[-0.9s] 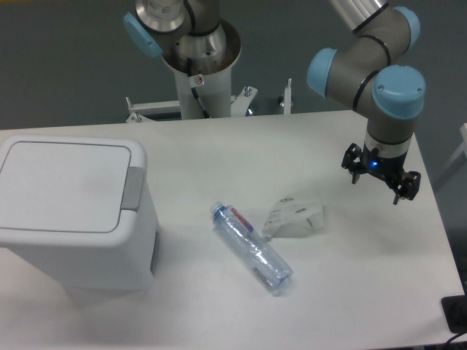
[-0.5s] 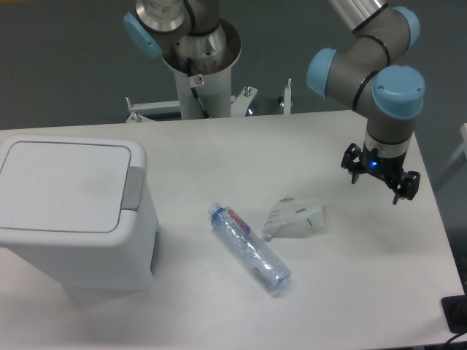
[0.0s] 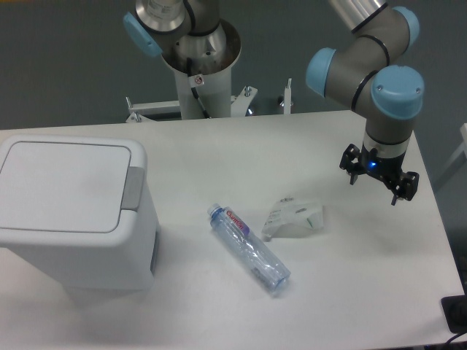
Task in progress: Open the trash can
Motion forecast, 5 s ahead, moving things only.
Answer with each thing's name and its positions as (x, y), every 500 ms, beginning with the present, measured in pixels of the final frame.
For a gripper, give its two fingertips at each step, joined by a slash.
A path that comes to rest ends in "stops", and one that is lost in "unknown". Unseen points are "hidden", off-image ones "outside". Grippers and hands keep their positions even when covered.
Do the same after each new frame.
gripper: (394, 201)/(355, 182) (372, 210)/(331, 198) (330, 229)/(287, 225) (292, 245)/(249, 237) (247, 228)/(199, 216) (216, 208)/(165, 191) (190, 210)/(140, 191) (188, 214)/(138, 196) (188, 214)/(138, 195) (225, 211)/(174, 195) (288, 219)/(240, 206)

